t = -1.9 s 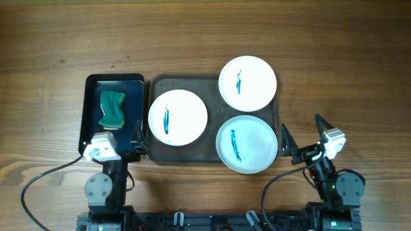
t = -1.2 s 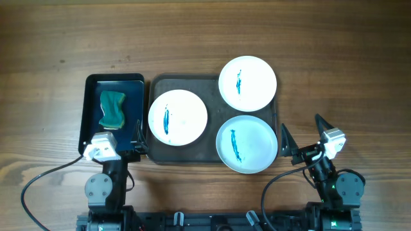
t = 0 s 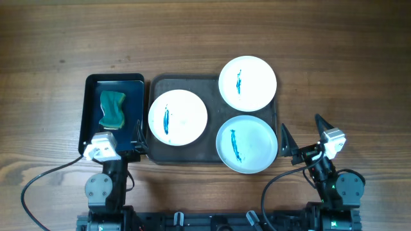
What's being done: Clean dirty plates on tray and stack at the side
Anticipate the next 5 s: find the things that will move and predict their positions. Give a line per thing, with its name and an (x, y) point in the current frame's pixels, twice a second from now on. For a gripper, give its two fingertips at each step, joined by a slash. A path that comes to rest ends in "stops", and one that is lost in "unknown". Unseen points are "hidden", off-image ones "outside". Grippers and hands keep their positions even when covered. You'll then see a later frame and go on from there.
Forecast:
robot's left gripper: (102, 125)/(135, 121) (102, 125)/(135, 121) (102, 125)/(135, 121) (102, 125)/(135, 121) (102, 125)/(135, 120) (98, 118)/(133, 115) (99, 76)/(136, 70) (103, 66)/(139, 60) (99, 80)/(133, 72) (82, 92)/(114, 77) (85, 97)/(114, 85)
robot's right gripper: (283, 124)/(315, 115) (283, 124)/(315, 115) (283, 124)/(315, 115) (283, 124)/(315, 115) (283, 124)/(314, 115) (281, 116)/(310, 105) (269, 89)/(290, 83) (245, 88)/(275, 82) (209, 102)/(225, 101) (204, 114)/(212, 113) (205, 115)/(206, 115)

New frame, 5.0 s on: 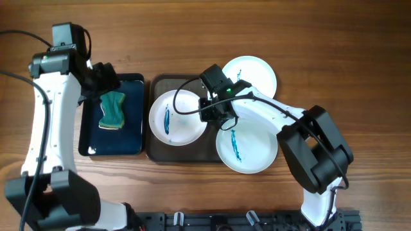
green sponge: (112, 110) (112, 110) (112, 111) (113, 115) (111, 112) (110, 103) (137, 113) (170, 126) (169, 124) (167, 123) (183, 119)
robot's left gripper: (85, 97)/(114, 85) (95, 107)/(123, 99) (106, 109)/(123, 105) (110, 112)/(122, 109) (113, 110)/(113, 110) (109, 94)/(109, 94) (138, 95)/(138, 95) (171, 122)/(171, 121) (186, 116)/(187, 116) (163, 115)/(163, 115) (192, 111)/(192, 111)

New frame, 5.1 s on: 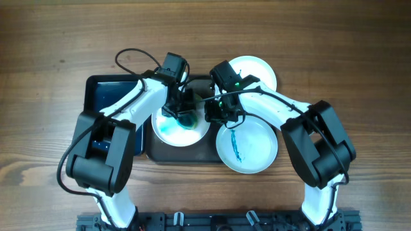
green sponge: (187, 119) (176, 125) (185, 129) (177, 134) (169, 128) (179, 126) (143, 107) (135, 103) stops
white plate: (181, 119) (178, 122) (178, 121) (177, 122) (178, 120) (179, 119) (179, 119) (183, 112) (190, 103) (192, 98) (189, 99)
robot's left gripper: (189, 111)/(189, 111) (179, 119)/(179, 119) (167, 117)/(168, 117) (189, 129)/(189, 129) (163, 126)/(164, 126) (182, 119)/(182, 119) (142, 96)/(142, 96) (126, 95)/(126, 95) stops
robot's right gripper: (208, 120)/(208, 120) (205, 121)/(206, 121) (205, 121)/(206, 121) (205, 121)/(205, 121) (205, 120)/(205, 120) (205, 120)/(206, 120) (205, 120)/(205, 120) (217, 111)/(218, 111) (217, 98)/(217, 98) (209, 91)/(209, 91) (205, 93)/(205, 92)

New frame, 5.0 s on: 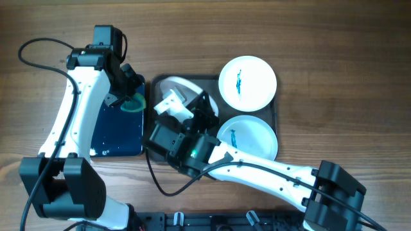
green sponge: (132, 102) (140, 100) (148, 97) (155, 96) (156, 97) (160, 98) stops
white plate: (189, 99) (232, 102) (275, 105) (307, 108) stops
pale blue plate: (247, 144) (247, 144) (247, 144) (247, 144) (247, 144) (247, 144) (246, 146) (240, 144) (213, 132) (187, 119) (185, 116)
robot's left gripper: (129, 94)/(129, 94) (136, 90)/(136, 90) (145, 87)/(145, 87) (152, 85)/(152, 85) (154, 87)/(154, 87) (157, 87)/(157, 87) stops
robot's right gripper: (205, 93)/(205, 92) (271, 78)/(271, 78) (351, 110)/(351, 110) (329, 121)/(335, 126) (296, 118)/(305, 122) (273, 148)/(283, 150) (271, 149)/(280, 151) (273, 151)/(273, 151) (244, 131)/(244, 132) (215, 121)/(215, 121) (211, 111)/(214, 112)

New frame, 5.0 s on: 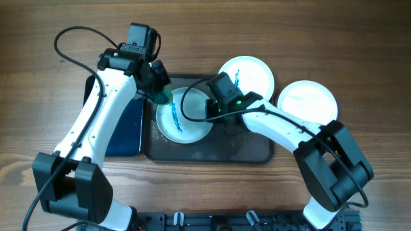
green sponge: (161, 96) (161, 102) (163, 106) (163, 106) (164, 113) (172, 127) (171, 126) (172, 126) (174, 126) (179, 125) (185, 124)
robot's left gripper: (158, 86)/(158, 86) (158, 93)/(158, 93) (160, 95)/(160, 95) (160, 97)/(160, 97) (161, 100)/(162, 100) (175, 120)/(175, 120) (173, 117)/(173, 117) (184, 110)/(185, 110) (175, 123)/(175, 123) (174, 120)/(174, 120) (188, 120)/(188, 120)
robot's right gripper: (211, 111)/(214, 112) (208, 110)/(208, 110) (209, 124)/(209, 124) (206, 118)/(212, 117) (207, 118)/(207, 118) stops

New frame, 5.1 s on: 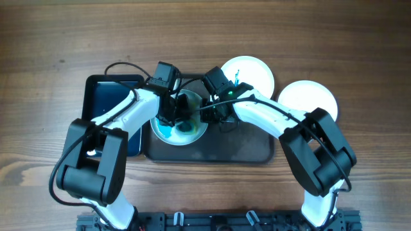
green sponge: (186, 124) (184, 127) (182, 130) (180, 133) (170, 115) (153, 99) (143, 88) (143, 87) (143, 88) (145, 88) (150, 87)
pale blue plate: (179, 117) (178, 119) (177, 120) (177, 122) (176, 122) (183, 120) (195, 109) (196, 95) (191, 102) (223, 103) (305, 86)
robot's left gripper: (185, 117)/(185, 117) (179, 125)/(179, 125) (182, 111)/(182, 111) (183, 129)/(183, 129) (157, 122)/(157, 122) (147, 81)/(147, 81) (140, 79)/(141, 78) (140, 78)/(141, 78) (140, 79)/(141, 79) (141, 79)/(142, 79) (148, 78)/(148, 78)
robot's right gripper: (207, 117)/(207, 117) (205, 118)/(206, 118) (205, 118)/(205, 118) (204, 119)/(204, 119) (203, 119)/(204, 119) (209, 122)/(210, 122) (231, 106)/(231, 106) (210, 97)/(210, 96) (210, 103)/(210, 103) (254, 79)/(254, 79) (347, 95)/(347, 95)

